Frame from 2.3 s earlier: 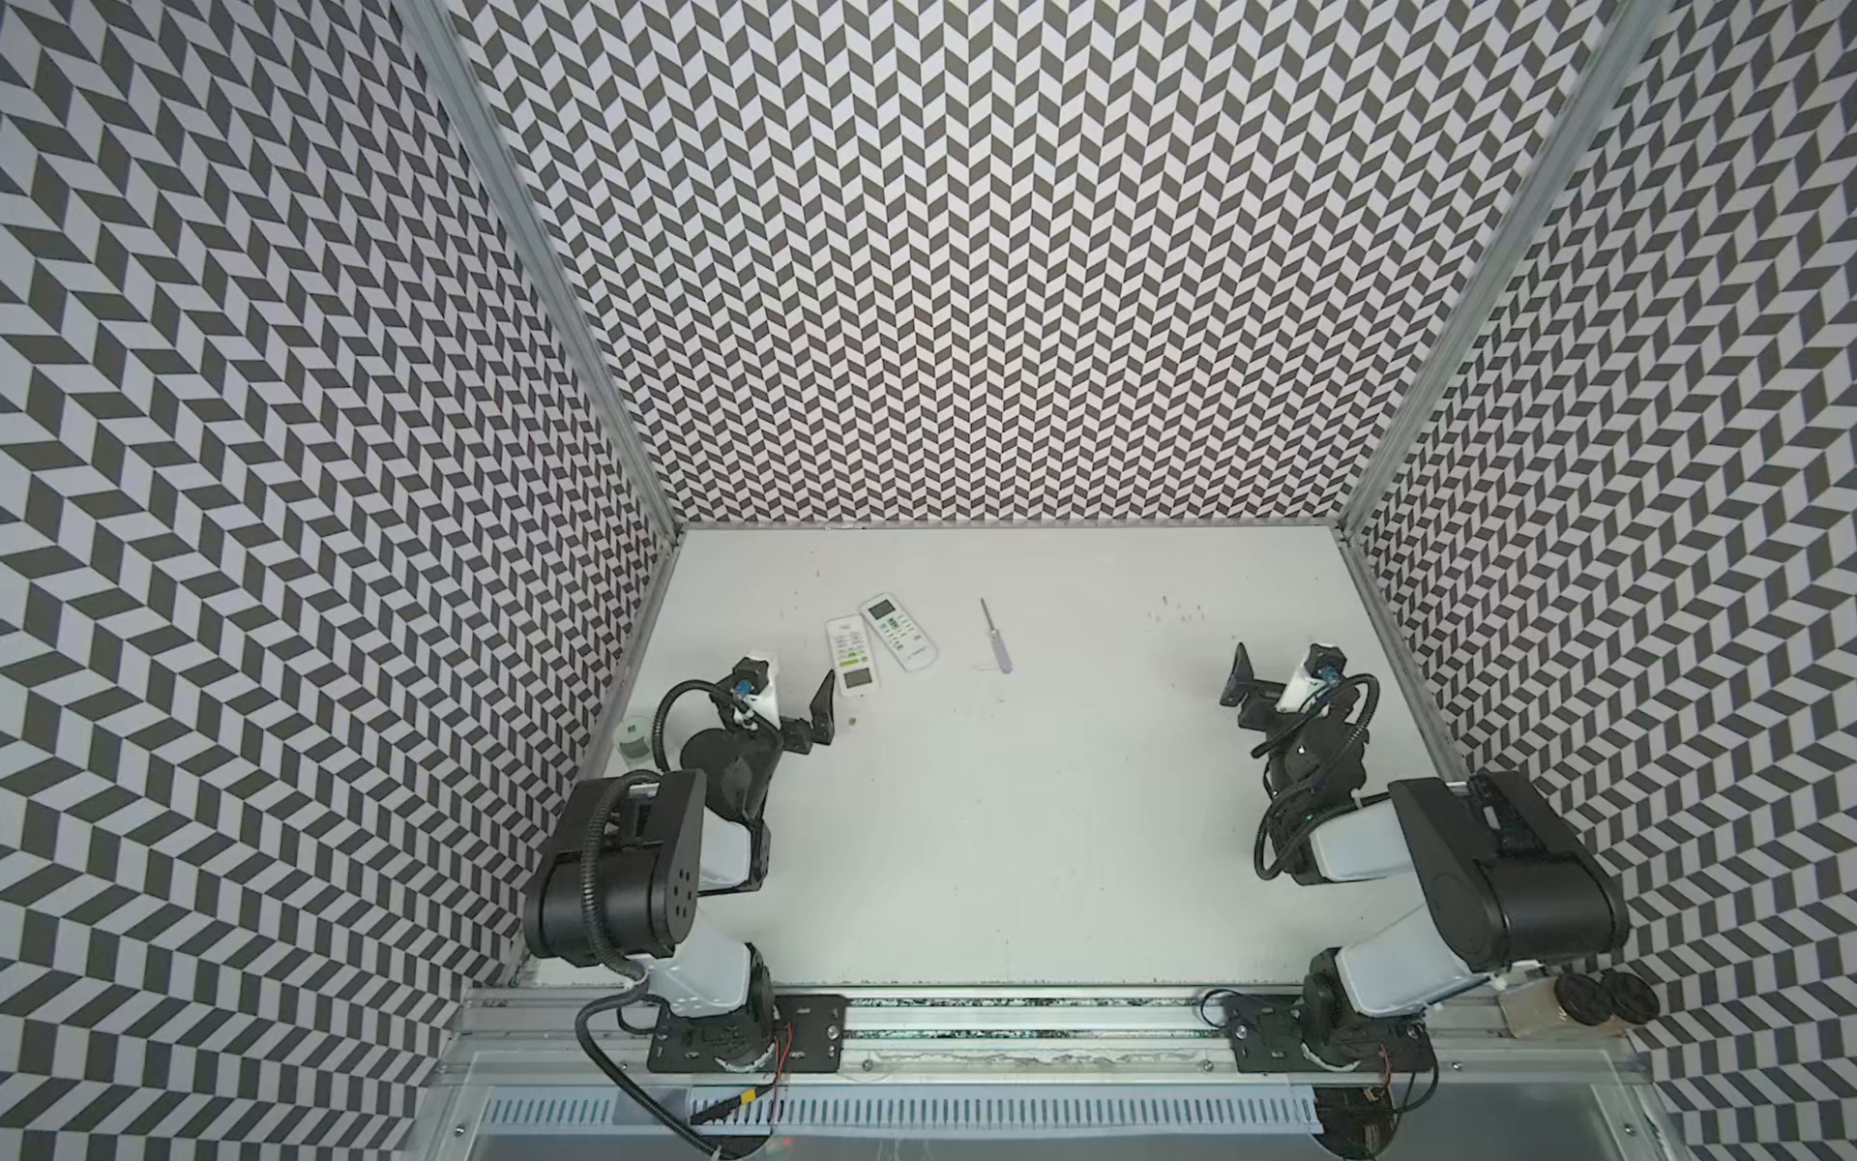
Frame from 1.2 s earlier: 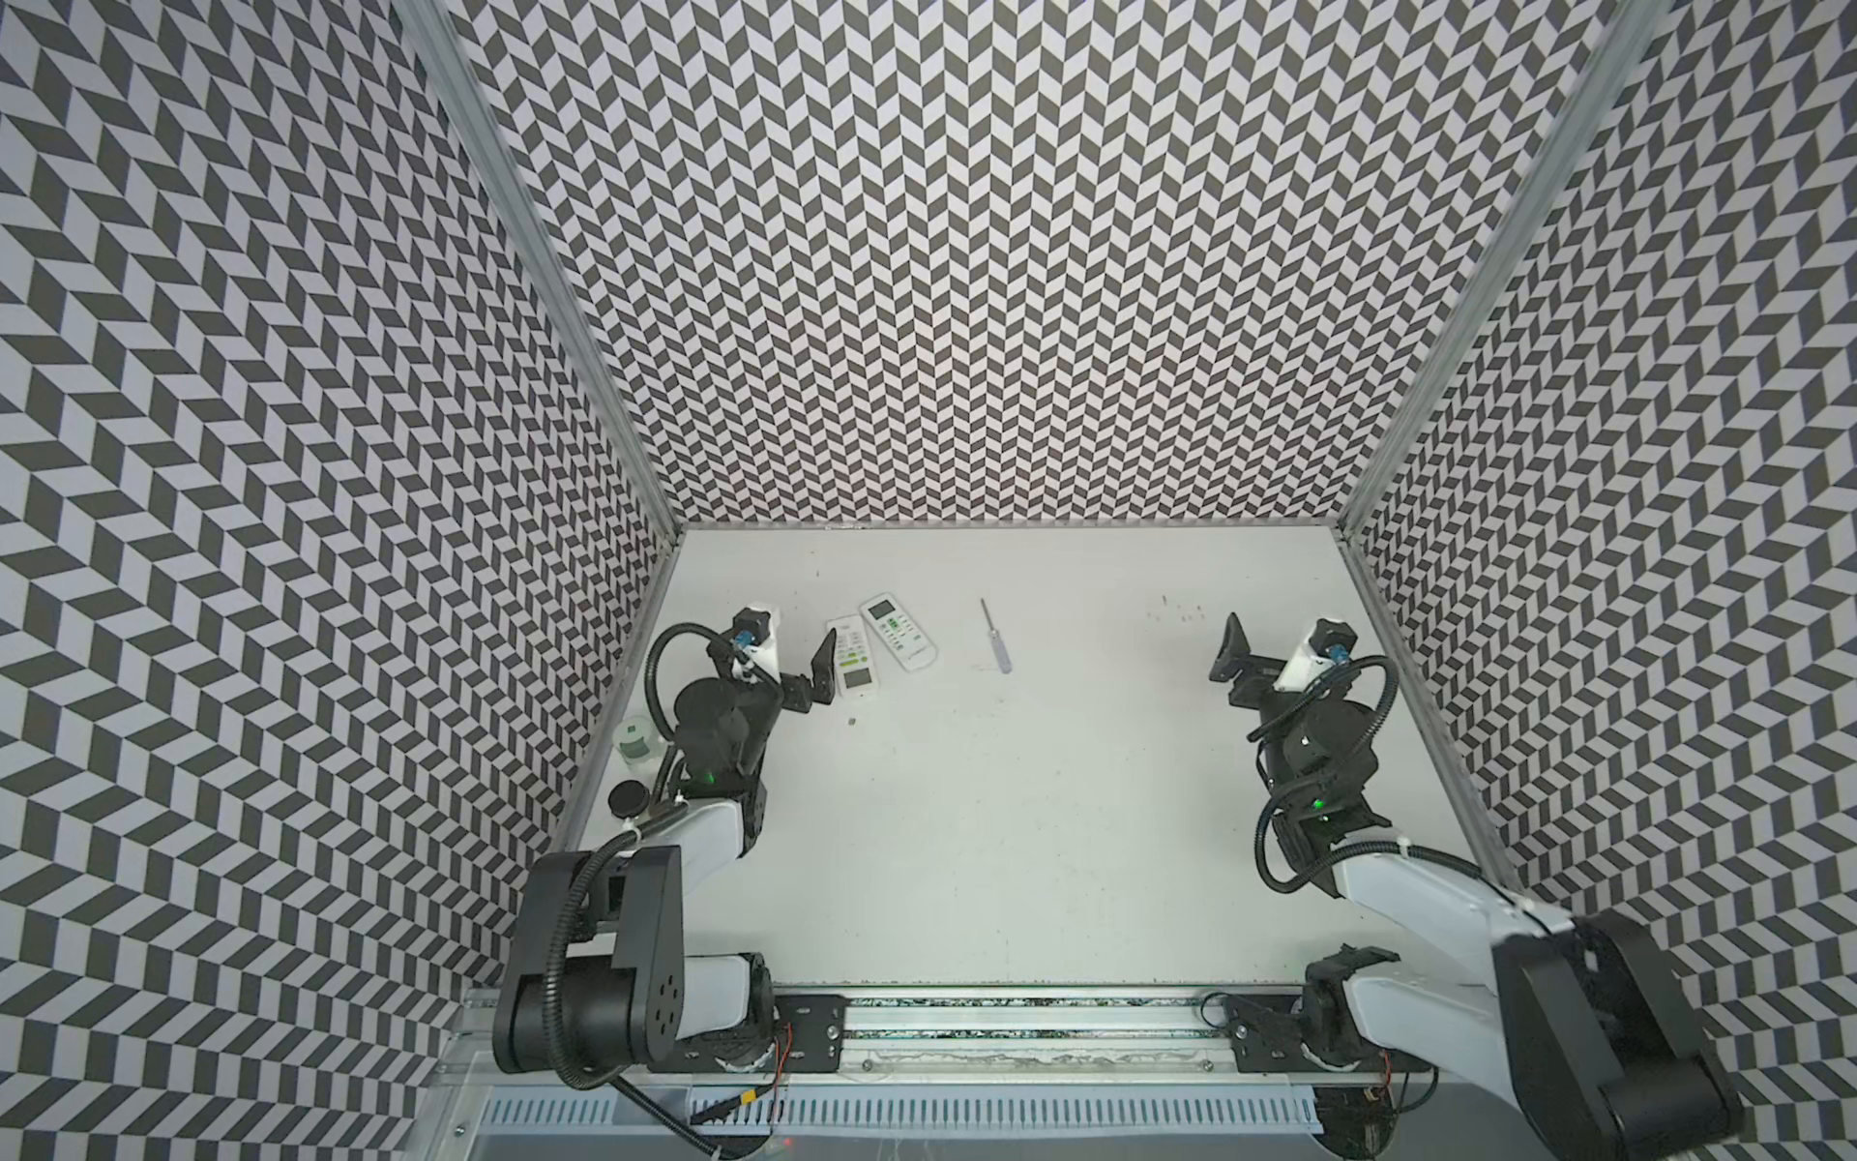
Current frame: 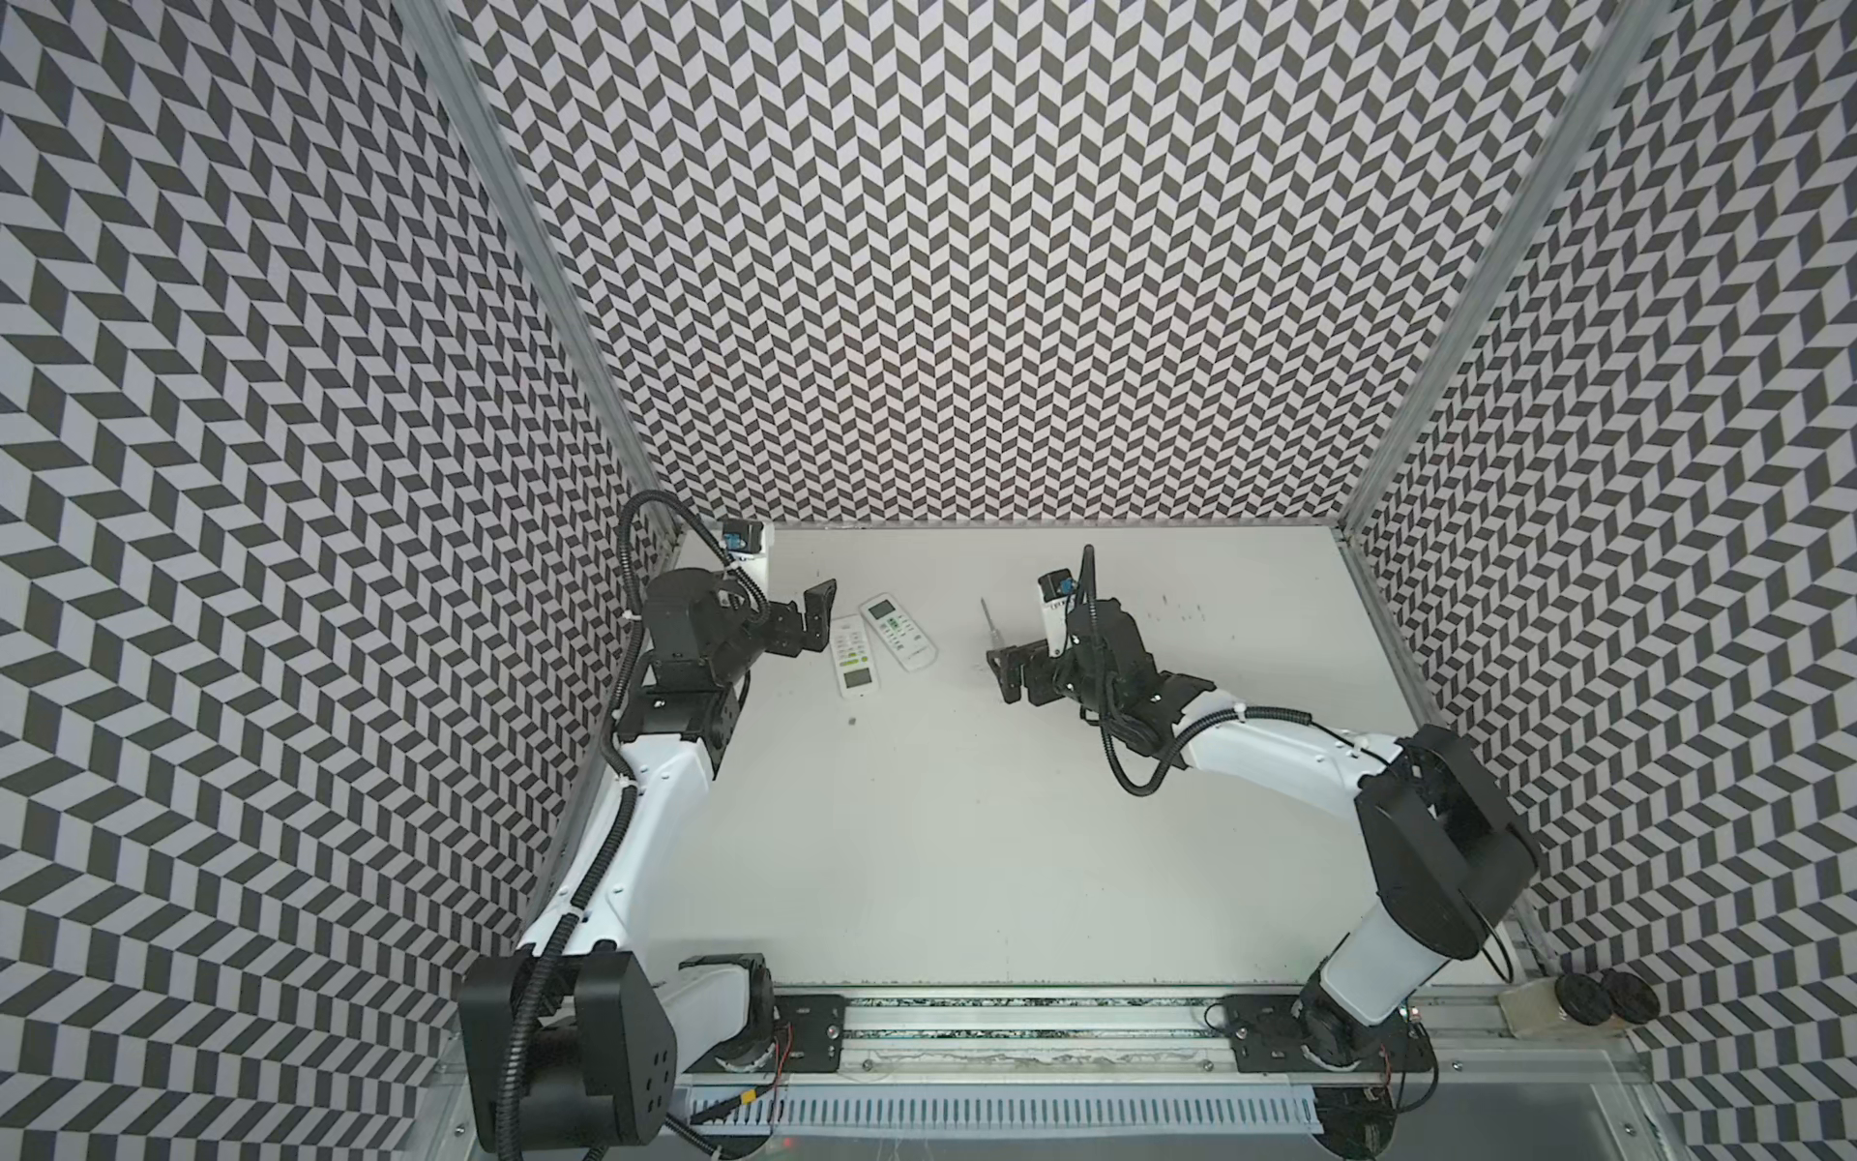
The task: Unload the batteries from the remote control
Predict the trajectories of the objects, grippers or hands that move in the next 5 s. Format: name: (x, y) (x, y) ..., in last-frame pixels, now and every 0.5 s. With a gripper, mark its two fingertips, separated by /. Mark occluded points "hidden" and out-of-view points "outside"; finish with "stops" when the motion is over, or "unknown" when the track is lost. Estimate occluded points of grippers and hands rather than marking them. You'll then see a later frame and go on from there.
white remote control: (900, 633) (900, 633) (900, 633) (898, 633) (892, 633) (909, 640) (945, 678) (993, 663) (998, 666) (982, 686) (978, 688)
robot's left gripper: (753, 569)/(829, 581) (747, 577)/(819, 585) (766, 592)/(834, 598) (776, 598)/(843, 603) (776, 598)/(844, 603) (765, 579)/(836, 587) (788, 533)/(858, 565) (887, 501)/(921, 579) (941, 566)/(918, 649) (951, 612)/(923, 668) (954, 643)/(936, 683)
robot's right gripper: (988, 655)/(1050, 636) (944, 672)/(1002, 645) (906, 662)/(960, 633) (883, 673)/(931, 643) (885, 660)/(918, 639) (910, 666)/(940, 647) (948, 703)/(974, 680) (1038, 688)/(1055, 670) (1032, 696)/(1036, 675) (1021, 725)/(1016, 700) (1019, 718)/(1012, 694)

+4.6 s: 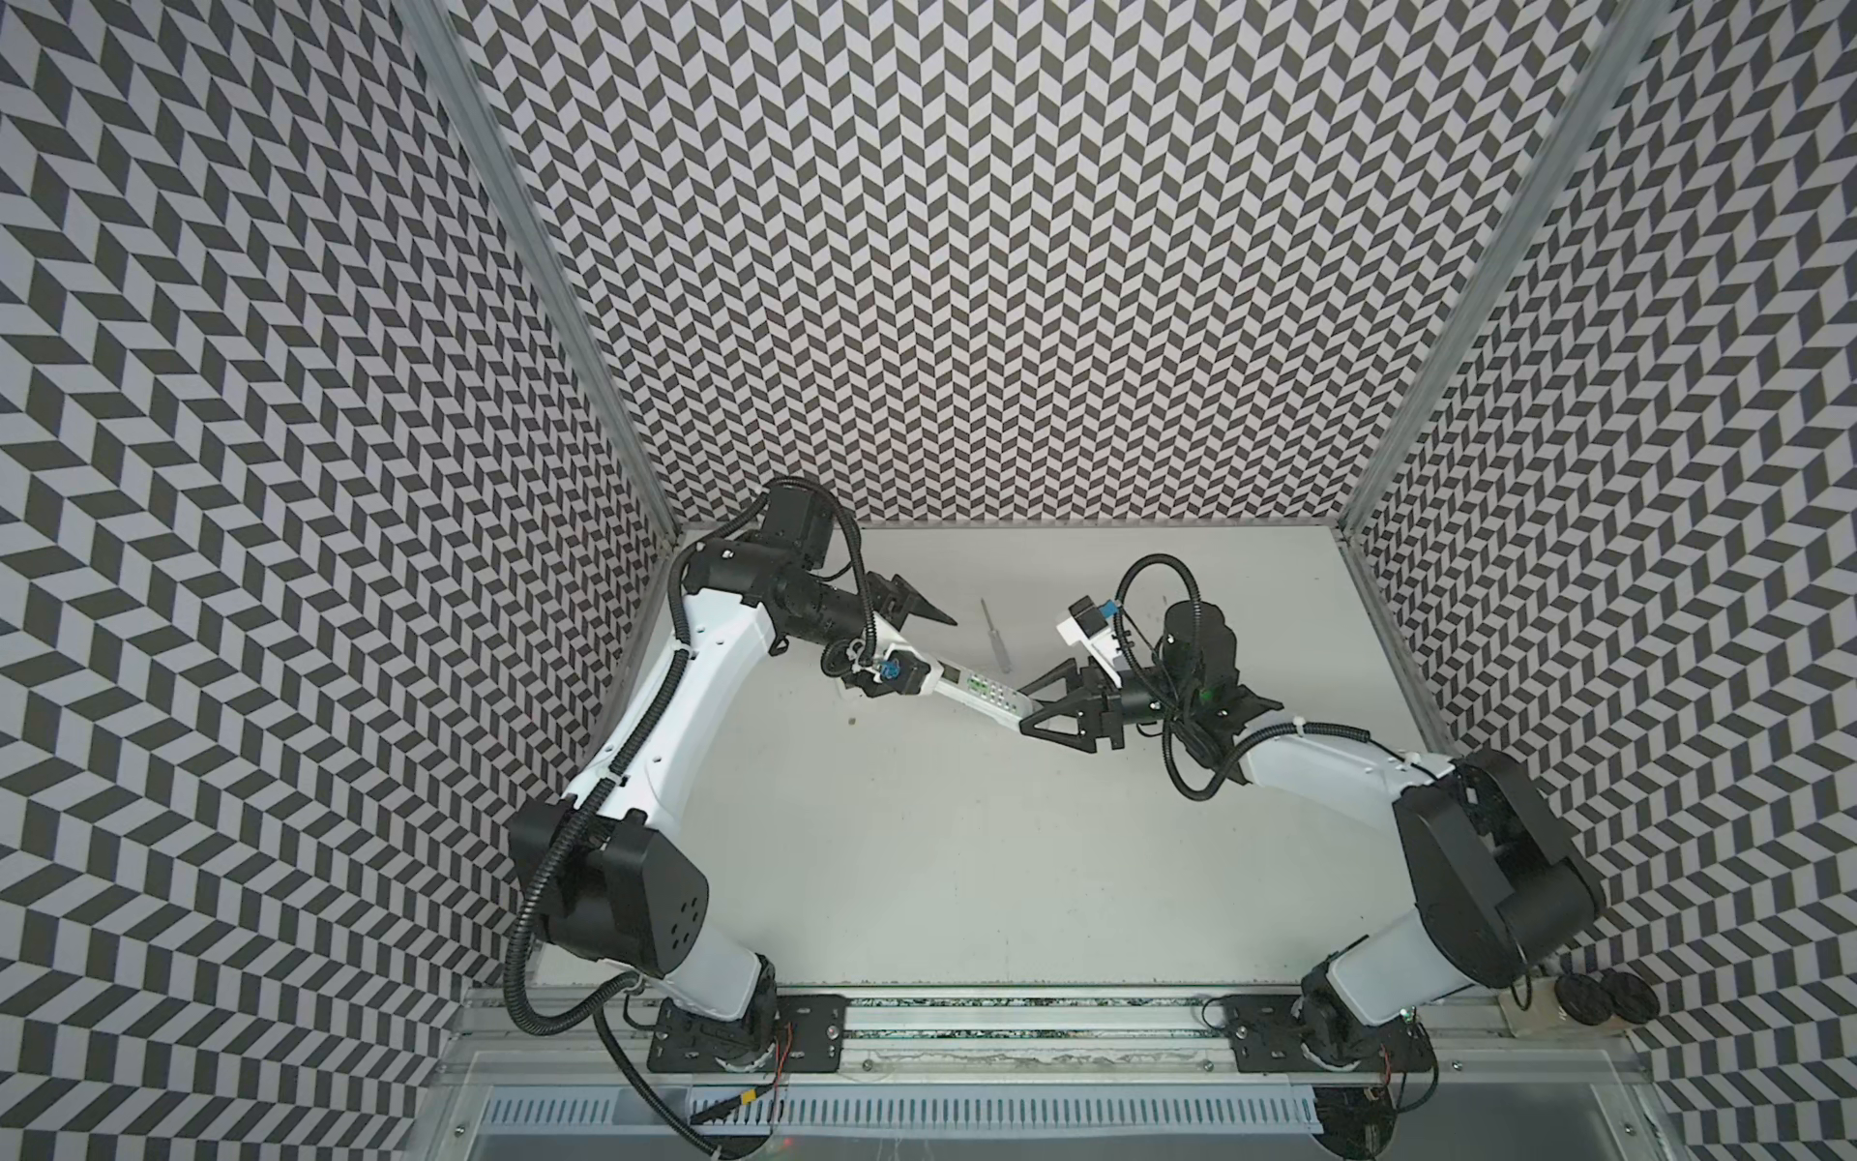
white remote control: (978, 691) (978, 688) (975, 691) (980, 667) (970, 635) (955, 720) (971, 722) stops
white battery cover: hidden hidden hidden hidden (1010, 632) (992, 711) (1009, 713) (1018, 712) (1021, 716) (1026, 719) (1033, 752)
robot's left gripper: (952, 621)/(924, 678) (954, 652)/(938, 685) (950, 670)/(944, 684) (938, 642)/(934, 655) (934, 634)/(938, 644) (929, 715)/(935, 720) stops
robot's right gripper: (1021, 724)/(1015, 700) (1019, 717)/(1012, 694) (1017, 722)/(1010, 700) (1044, 712)/(1049, 676) (1071, 702)/(1091, 663) (1057, 724)/(1080, 691) (1030, 755)/(1053, 720) (1015, 735)/(1029, 710) (1007, 728)/(1017, 712) (1010, 731)/(1017, 720) (1015, 743)/(1029, 727)

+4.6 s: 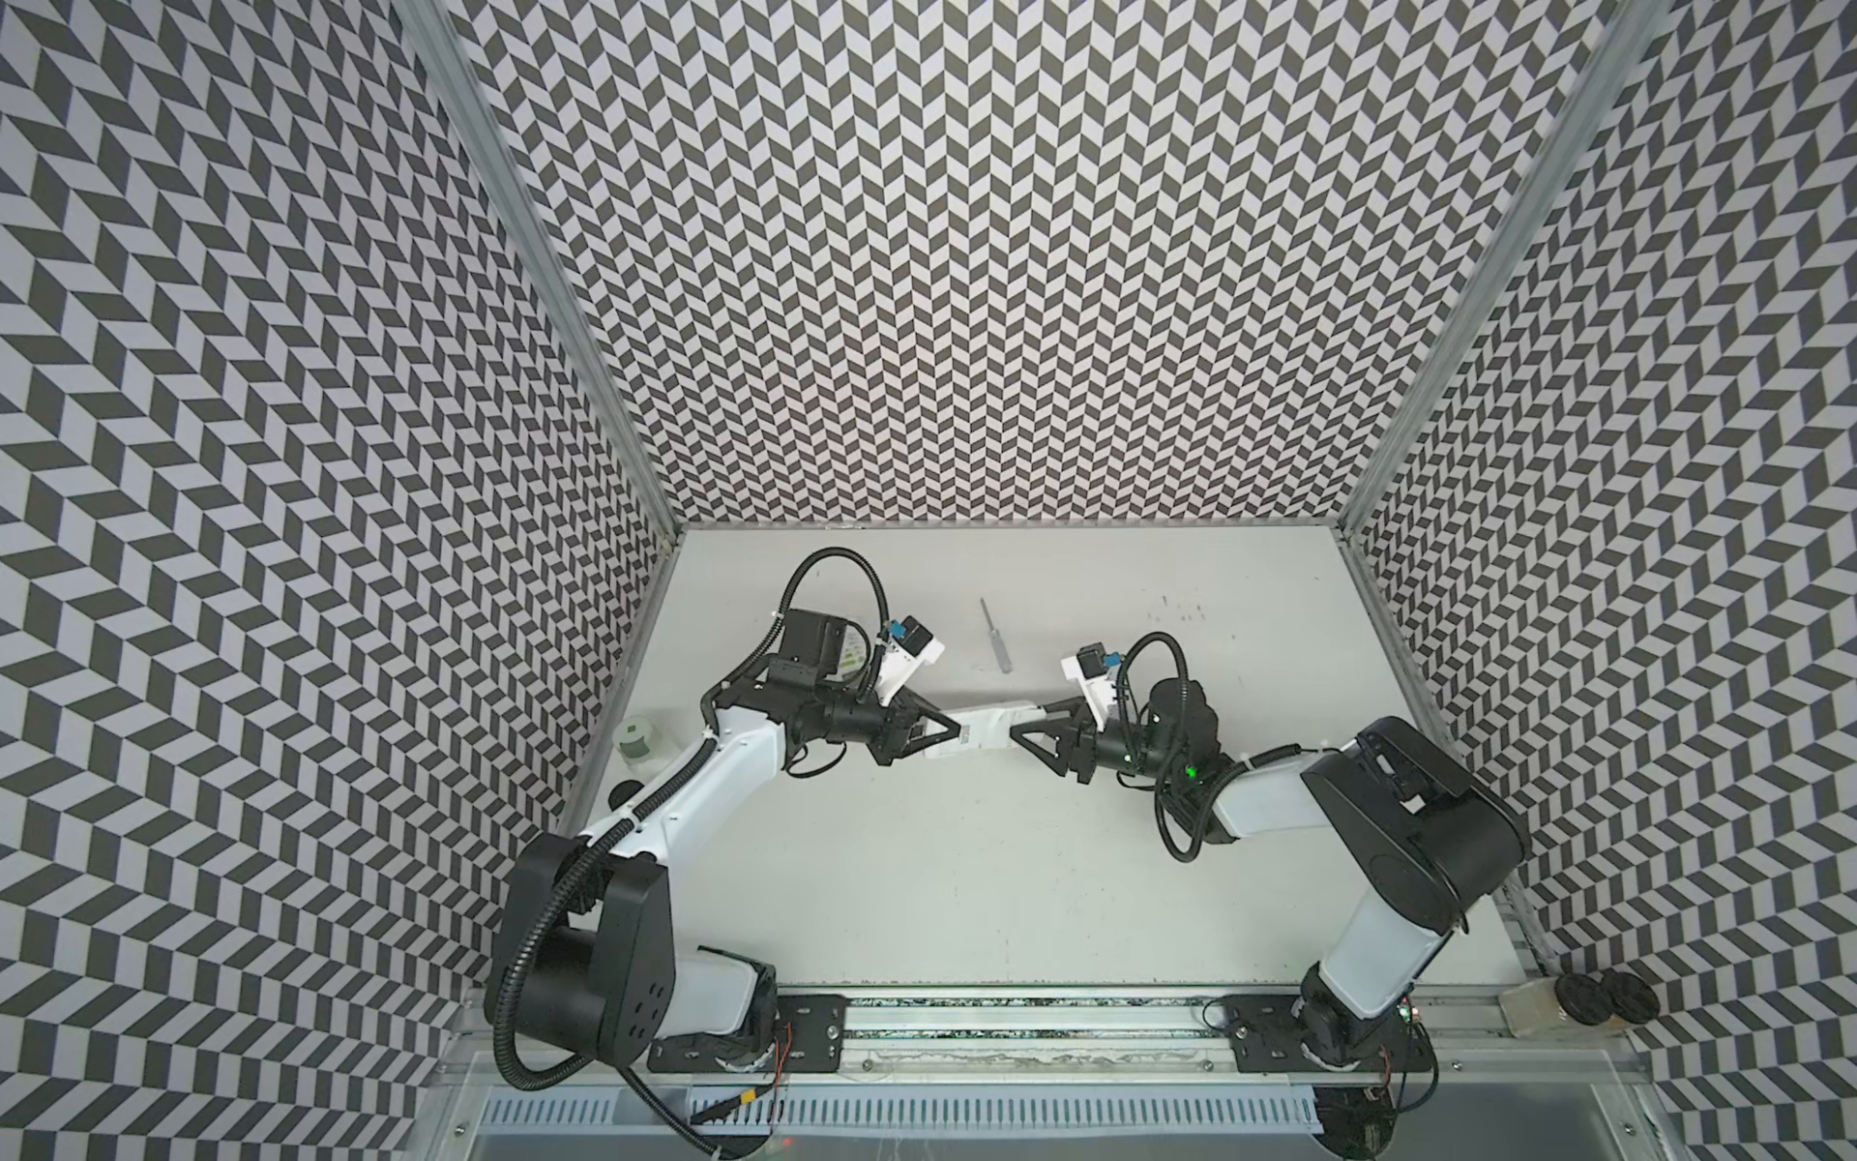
white remote control: (986, 726) (971, 722) (955, 718) (949, 717) (949, 717) (953, 715) (960, 720) (966, 734) (970, 745) (972, 749) (967, 763)
white battery cover: (1027, 720) (1034, 760) (1042, 800) (1045, 819) (1047, 815) (1075, 756) (1117, 699) (1151, 697) (1172, 697) hidden hidden
robot's left gripper: (950, 721)/(955, 727) (941, 719)/(947, 724) (927, 714)/(934, 719) (924, 714)/(930, 719) (923, 714)/(930, 719) (923, 714)/(930, 720) (940, 716)/(946, 721) (945, 732)/(951, 736) (947, 749)/(953, 752) (943, 744)/(954, 749) (907, 734)/(935, 747)
robot's right gripper: (1010, 732)/(1021, 717) (1017, 747)/(1031, 731) (1025, 757)/(1047, 739) (1040, 801)/(1054, 791) (1051, 805)/(1056, 801) (1061, 774)/(1063, 773) (1164, 670)/(1168, 670) (1186, 695)/(1197, 697) (1179, 674)/(1205, 680) (1125, 674)/(1153, 674) (1082, 693)/(1110, 688)

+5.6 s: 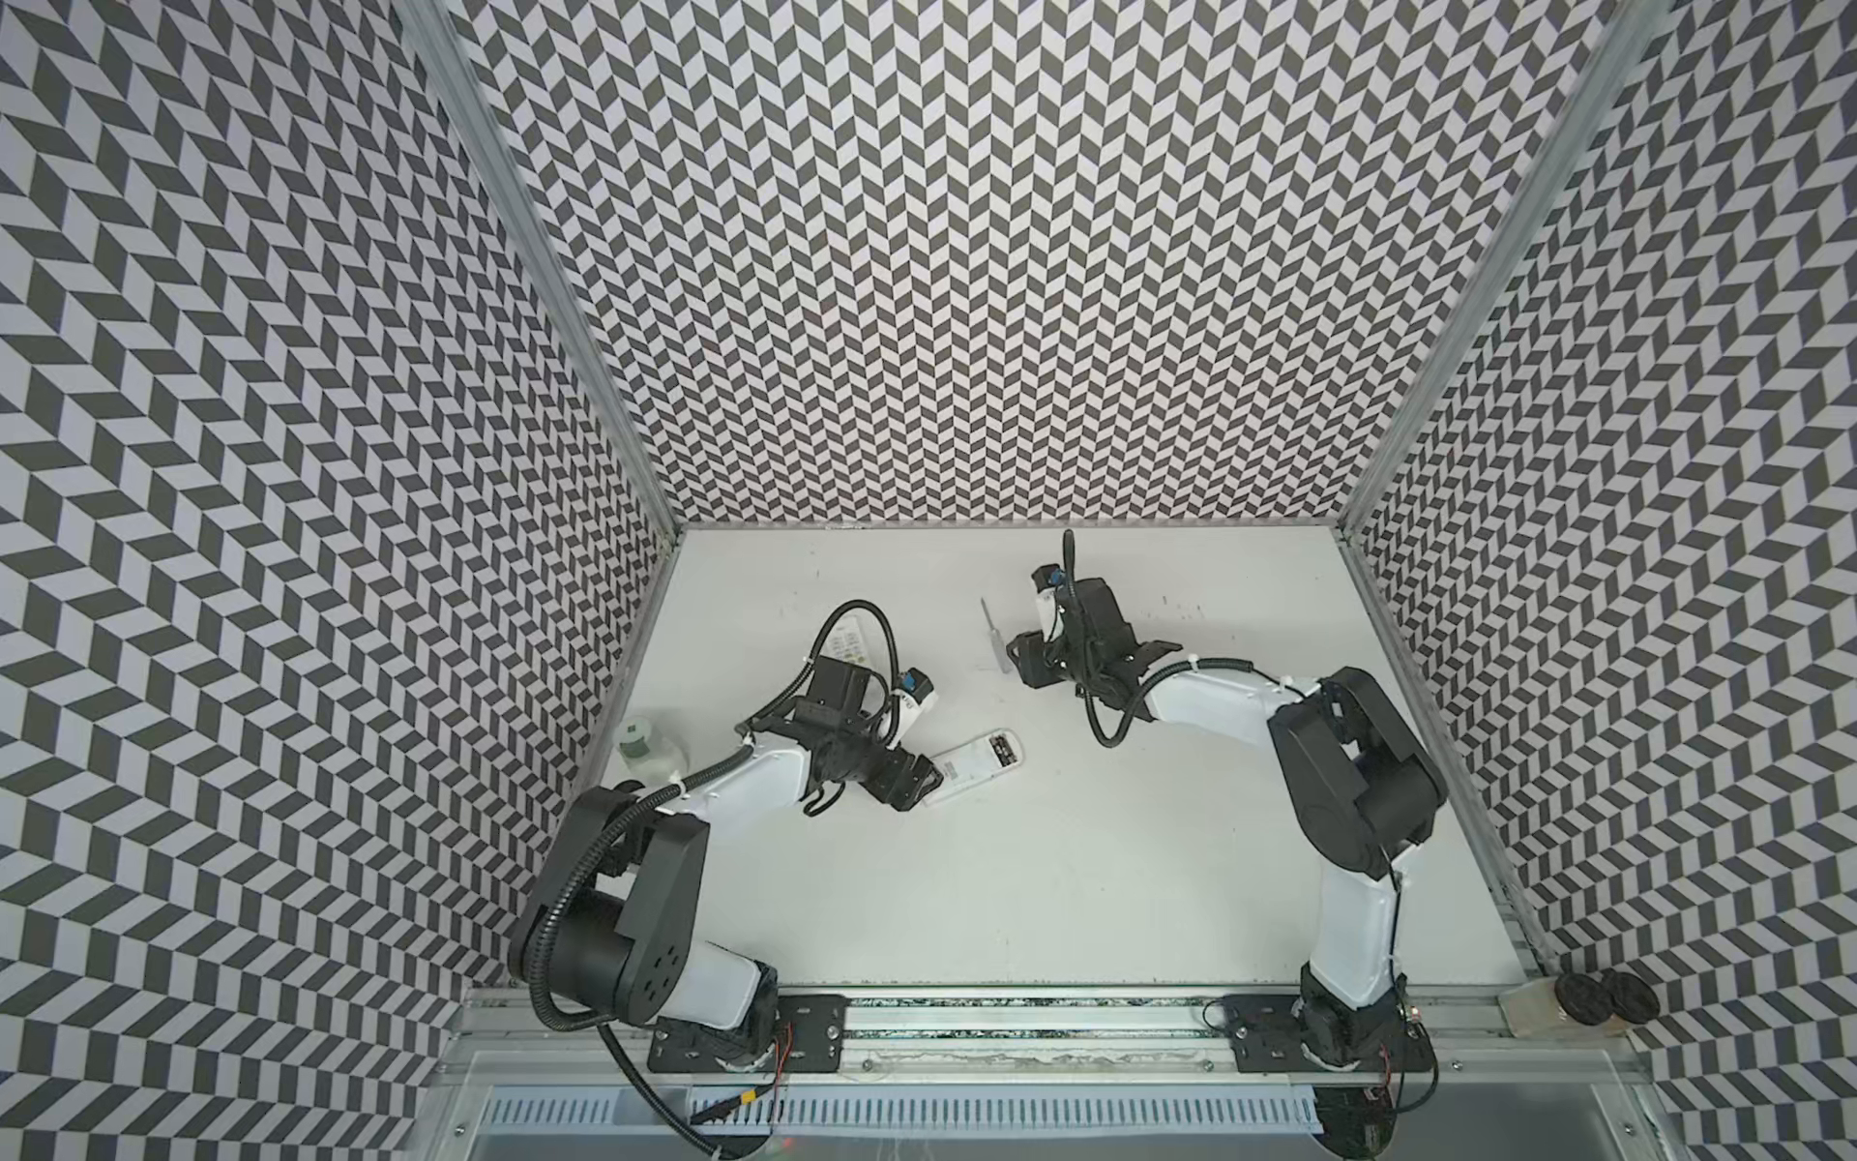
clear-handled screwdriver: (995, 636) (995, 636) (995, 636) (995, 634) (998, 639) (1003, 644) (1001, 656) (992, 694) (992, 723) stops
robot's left gripper: (899, 747)/(940, 780) (903, 755)/(946, 807) (895, 751)/(938, 804) (875, 727)/(921, 778) (877, 707)/(924, 759) (881, 575)/(933, 629) (908, 580)/(951, 639) (904, 671)/(933, 722) (938, 683)/(953, 729) (959, 716)/(962, 729) (961, 715)/(962, 717)
robot's right gripper: (1008, 648)/(1038, 641) (986, 658)/(1015, 648) (994, 667)/(1023, 657) (998, 662)/(1018, 654) (1005, 658)/(1014, 654) (1029, 667)/(1038, 661) (1039, 704)/(1045, 694) (1028, 720)/(1031, 708) (1016, 757)/(1016, 746) (1013, 752)/(1013, 741) (1013, 752)/(1013, 731)

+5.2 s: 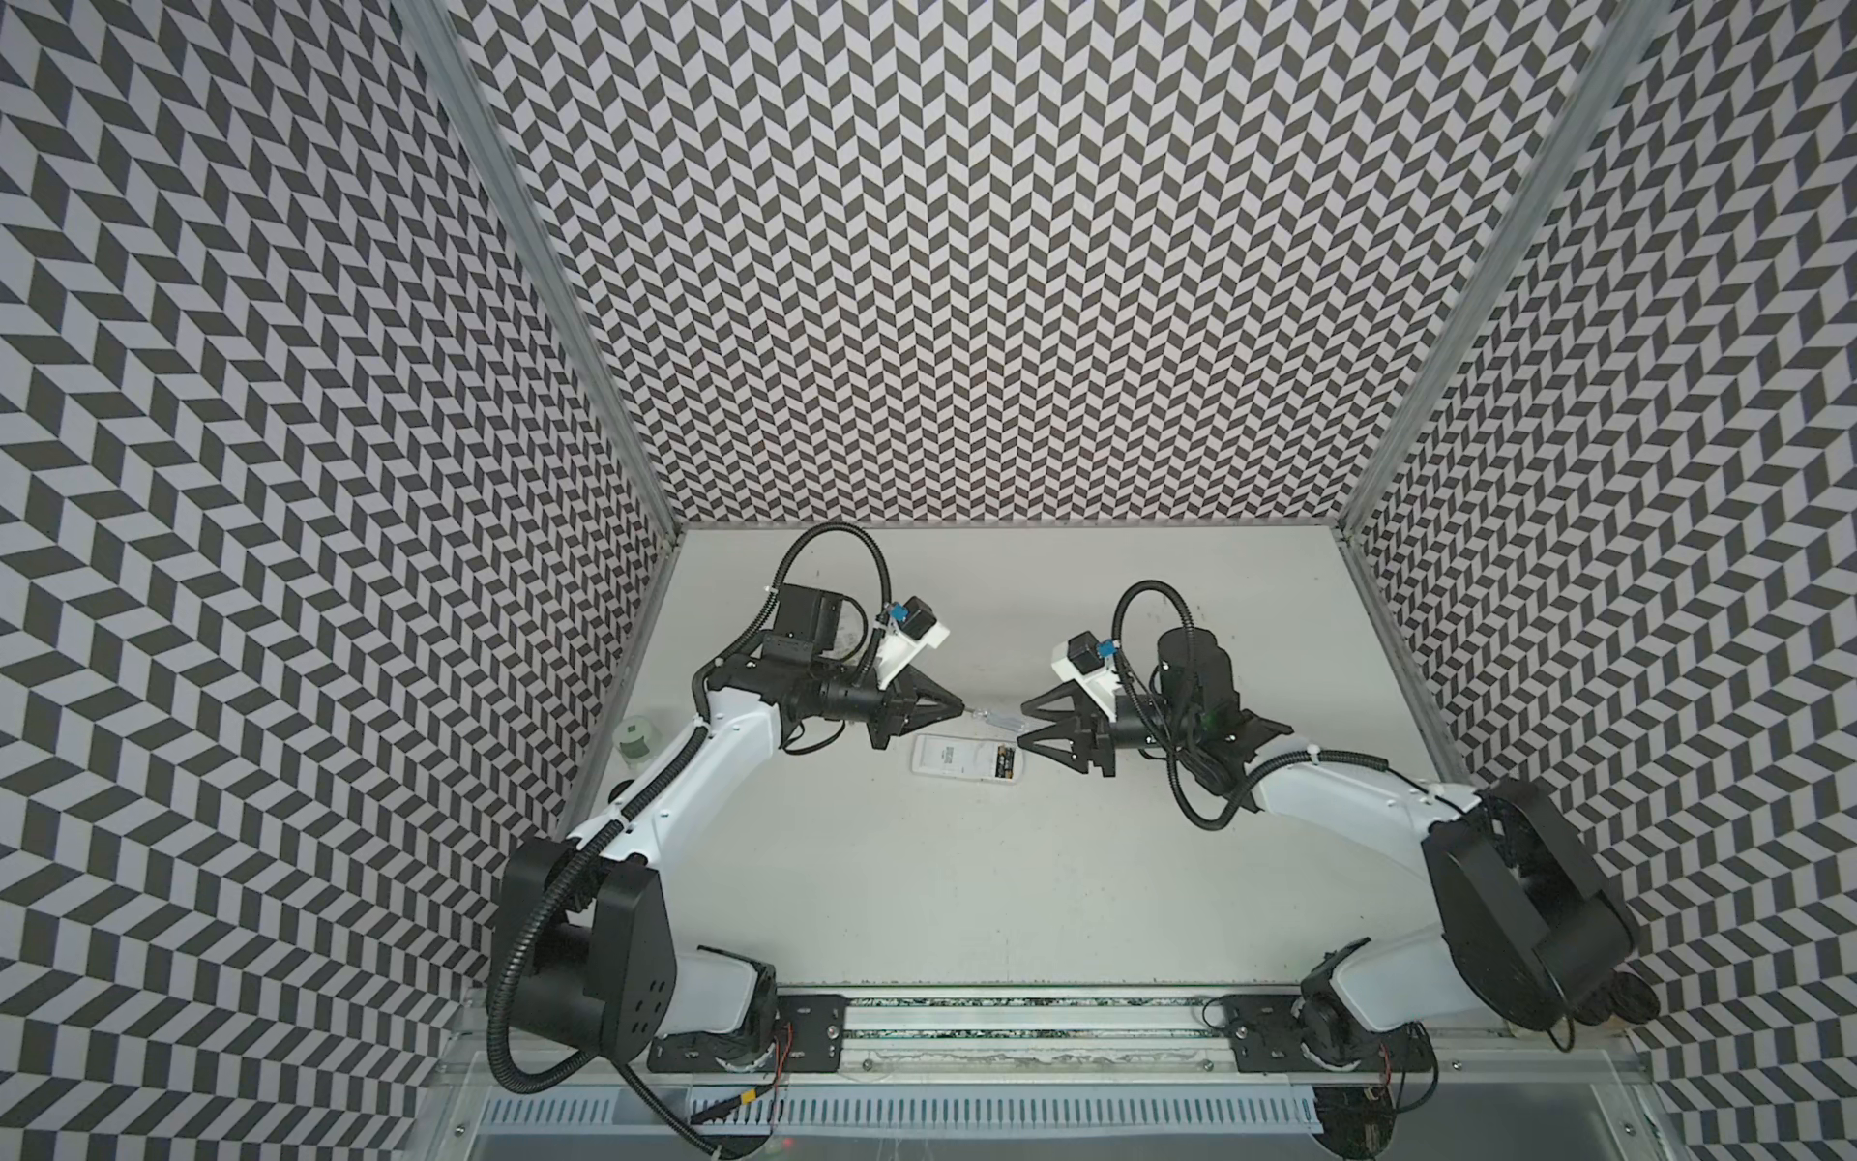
clear-handled screwdriver: (981, 714) (992, 615) (1004, 668) (1006, 670) (1011, 672) (1013, 673) (1013, 673) (1017, 665) (1045, 657) (1078, 685) (1093, 700)
robot's left gripper: (958, 702)/(959, 704) (961, 604)/(962, 606) (968, 655)/(968, 656) (969, 659)/(970, 660) (973, 663)/(973, 664) (977, 666)/(977, 666) (976, 664)/(976, 665) (970, 656)/(974, 666) (937, 572)/(968, 613) (953, 632)/(975, 697) (985, 708)/(989, 774)
robot's right gripper: (1019, 739)/(1024, 709) (1088, 661)/(1135, 610) (1070, 644)/(1112, 618) (1048, 663)/(1061, 655) (1022, 673)/(1017, 664) (1009, 675)/(1001, 668) (988, 673)/(986, 668) (994, 673)/(994, 670) (1062, 658)/(1065, 654) (1085, 697)/(1090, 692) (1097, 714)/(1104, 709)

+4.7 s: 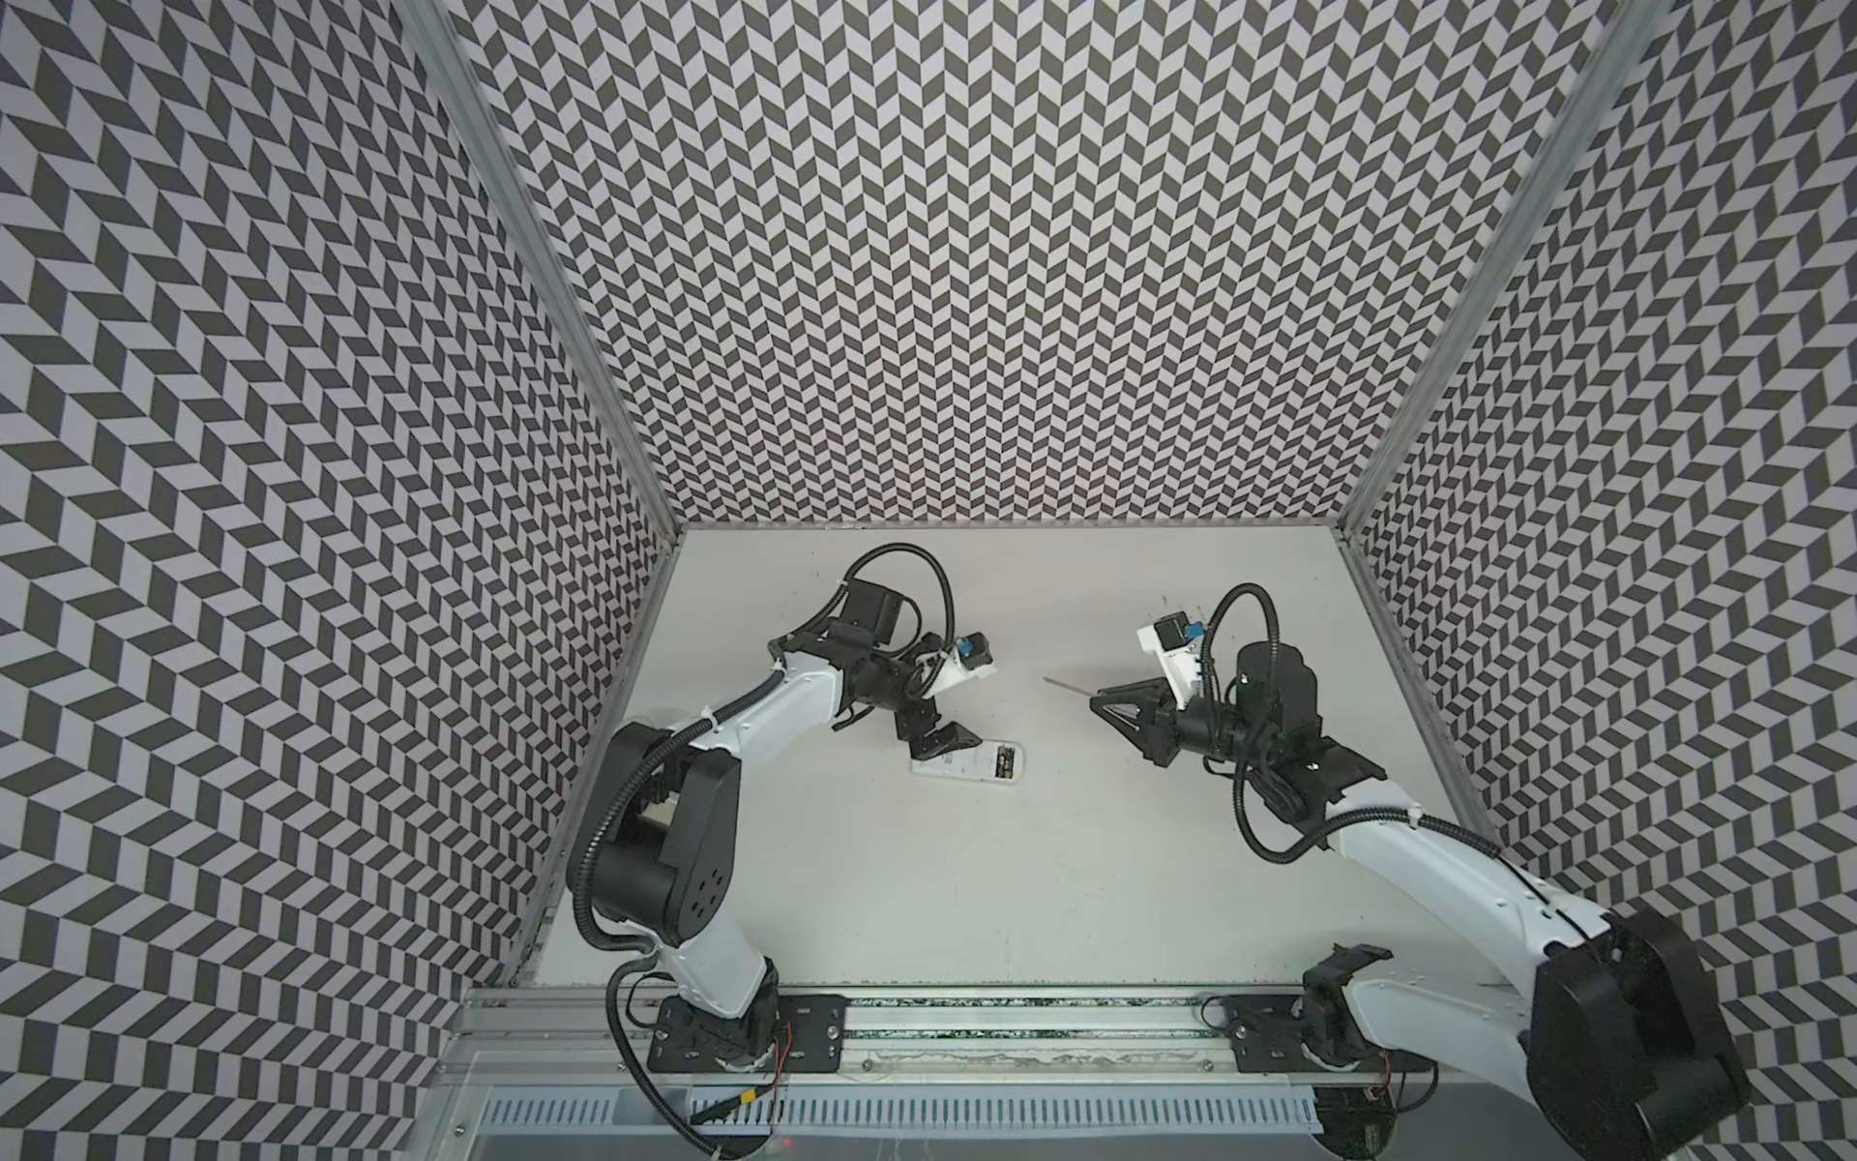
white remote control: (966, 758) (966, 760) (966, 762) (960, 781) (926, 824) stops
clear-handled screwdriver: (1091, 697) (1095, 703) (1098, 709) (1094, 717) (1042, 769) (1024, 816) (1015, 833) stops
robot's left gripper: (964, 673)/(978, 740) (987, 724)/(989, 787) (988, 737)/(988, 785) (980, 763)/(978, 805) (942, 801)/(942, 848) stops
robot's right gripper: (1092, 703)/(1097, 698) (1098, 717)/(1104, 711) (1097, 720)/(1104, 714) (1093, 727)/(1100, 722) (1047, 783)/(1052, 775) (1030, 824)/(1034, 816) (1015, 841)/(1018, 831) stops

